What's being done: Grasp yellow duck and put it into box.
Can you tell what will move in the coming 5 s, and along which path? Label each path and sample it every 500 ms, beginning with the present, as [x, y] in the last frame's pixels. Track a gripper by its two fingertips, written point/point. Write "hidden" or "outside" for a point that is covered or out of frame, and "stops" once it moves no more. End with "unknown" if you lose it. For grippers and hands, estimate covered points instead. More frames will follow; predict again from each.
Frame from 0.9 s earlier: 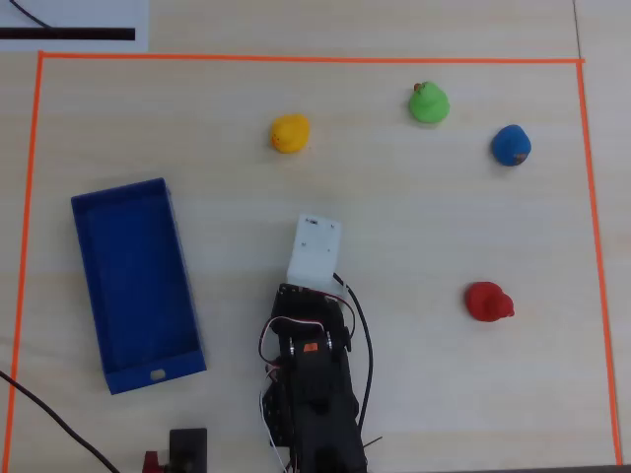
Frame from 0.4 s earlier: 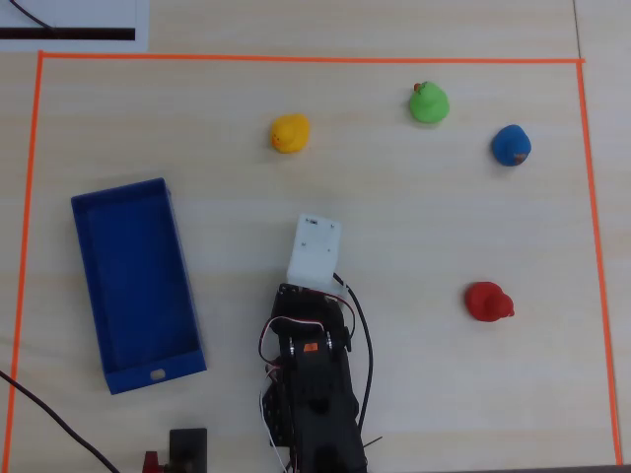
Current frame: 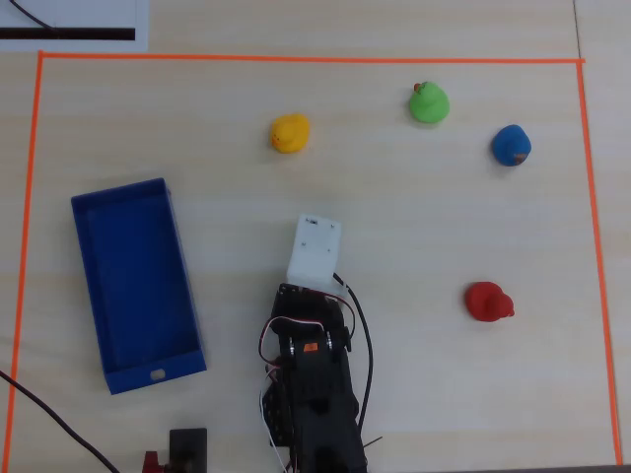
yellow rubber duck: [290, 133] [290, 133] [290, 133] [290, 133] [290, 133] [290, 133] [290, 133] [290, 132] [291, 132] [278, 137] [257, 147]
gripper: [301, 291]/[301, 291] [301, 291]/[301, 291] [301, 291]/[301, 291] [301, 291]/[301, 291] [301, 291]/[301, 291] [314, 242]/[281, 229] [299, 131]/[251, 105] [315, 136]/[270, 112] [306, 144]/[263, 120] [296, 146]/[289, 141] [186, 224]/[179, 221]

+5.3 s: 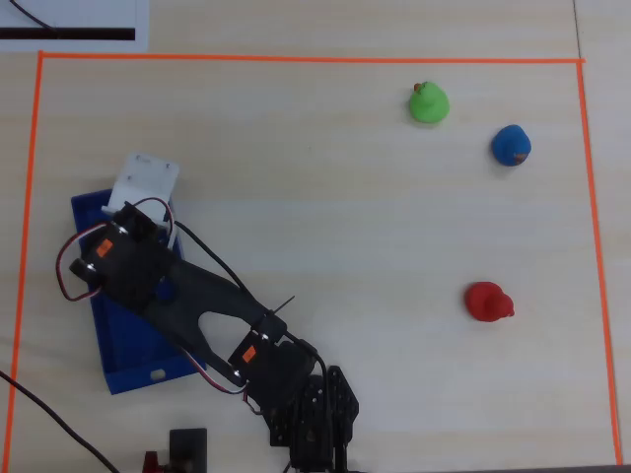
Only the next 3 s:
gripper: [139, 259]/[132, 257] [162, 268]/[120, 261] [209, 171]/[196, 167] [306, 197]/[306, 197] [307, 269]/[307, 269] [309, 291]/[307, 291] unknown

